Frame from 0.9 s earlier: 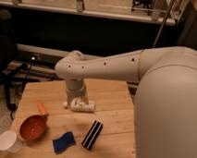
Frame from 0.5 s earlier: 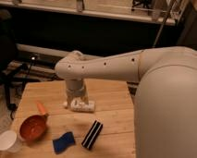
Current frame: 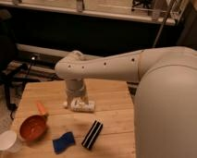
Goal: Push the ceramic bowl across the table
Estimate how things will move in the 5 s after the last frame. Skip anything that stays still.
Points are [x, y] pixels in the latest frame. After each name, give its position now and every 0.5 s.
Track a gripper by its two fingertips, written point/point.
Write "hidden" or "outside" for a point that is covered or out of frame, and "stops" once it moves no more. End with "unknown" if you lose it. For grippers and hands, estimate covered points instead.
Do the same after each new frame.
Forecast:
red-brown ceramic bowl: [34, 128] [34, 128] [34, 128] [34, 128] [34, 128] [34, 128] [34, 128] [34, 127] [35, 126] [38, 121] [42, 114]
robot's right gripper: [68, 104]/[87, 102] [68, 104]/[87, 102] [68, 104]/[87, 102] [53, 113]/[74, 110] [25, 132]/[49, 123] [14, 148]/[31, 138] [23, 150]/[25, 149] [23, 150]/[25, 148] [22, 151]/[23, 150] [24, 144]/[26, 143] [32, 129]/[33, 129]

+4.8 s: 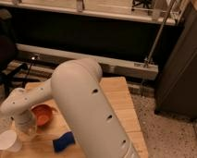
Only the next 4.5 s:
red-brown ceramic bowl: [41, 116] [43, 112] [44, 109] [44, 109] [48, 109] [60, 110] [71, 116] [76, 127] [80, 137] [82, 145]
plastic bottle with white label: hidden hidden hidden [80, 106] [80, 106] [81, 105] [82, 104] [84, 104] stops
blue sponge: [64, 143] [64, 143] [64, 143] [64, 143] [64, 143] [64, 143] [64, 143] [62, 145] [60, 147] [60, 147]
black and white striped eraser: hidden hidden hidden hidden hidden hidden [92, 135] [93, 136] [96, 138] [97, 138]
robot's right gripper: [29, 136]/[30, 135] [33, 122]/[34, 121] [21, 120]/[23, 119] [16, 114]/[17, 113] [28, 111]/[29, 110] [46, 106]/[47, 106] [65, 108]/[66, 107] [71, 116]/[73, 116] [73, 126]/[74, 126] [75, 134]/[77, 133]

